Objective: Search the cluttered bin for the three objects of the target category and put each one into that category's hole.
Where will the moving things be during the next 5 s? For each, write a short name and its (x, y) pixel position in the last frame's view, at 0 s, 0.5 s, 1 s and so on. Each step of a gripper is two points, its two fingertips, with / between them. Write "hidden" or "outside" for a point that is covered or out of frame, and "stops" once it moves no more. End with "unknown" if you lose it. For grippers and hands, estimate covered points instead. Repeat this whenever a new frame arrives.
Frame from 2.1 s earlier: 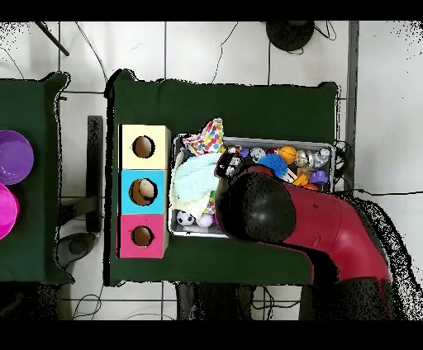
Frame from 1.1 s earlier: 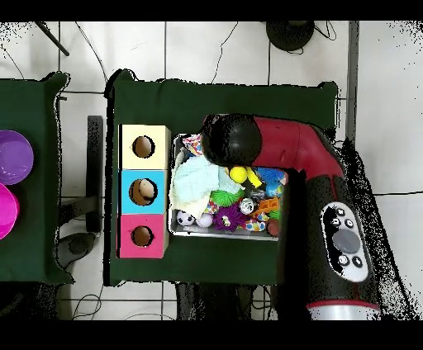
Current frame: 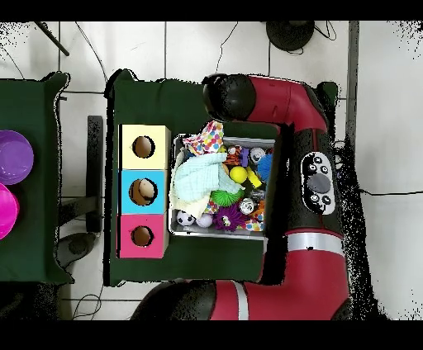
gripper: (227, 84)/(240, 88) (226, 84)/(240, 87) (230, 83)/(244, 86) (235, 87)/(249, 90) (238, 104)/(252, 108) (240, 117)/(253, 120) (241, 120)/(254, 124) (244, 119)/(256, 123) (243, 121)/(256, 125) (237, 130)/(249, 134) (233, 138)/(246, 142)

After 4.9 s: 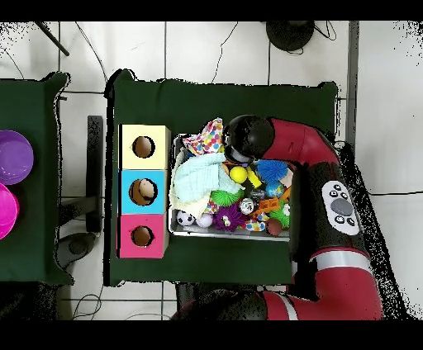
gripper: (234, 137)/(246, 141) (235, 143)/(248, 146) (237, 137)/(250, 139) (232, 133)/(245, 135) (232, 133)/(244, 135) (230, 138)/(242, 140) (230, 140)/(243, 142) (234, 144)/(247, 146) (234, 151)/(247, 152) (233, 161)/(245, 163) (234, 170)/(246, 172)

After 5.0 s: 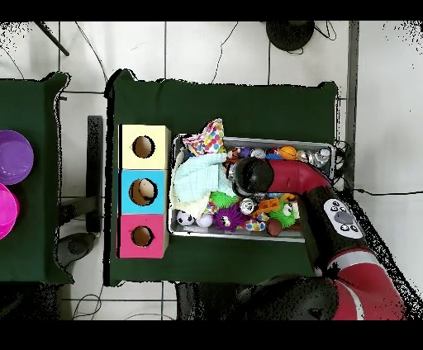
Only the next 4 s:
orange striped tiger plush: (233, 157) (233, 157) (233, 157) (230, 157) (226, 157) (225, 157) (224, 152) (232, 139) (233, 139)
polka-dot cloth: (206, 139) (206, 139) (205, 139) (203, 139) (201, 139) (199, 139) (194, 137) stops
gripper: (234, 170)/(246, 172) (232, 166)/(243, 167) (224, 161)/(235, 162) (220, 161)/(231, 161) (217, 161)/(225, 161) (220, 161)/(220, 161) (223, 155)/(223, 155) (233, 143)/(233, 143) (233, 144)/(233, 144)

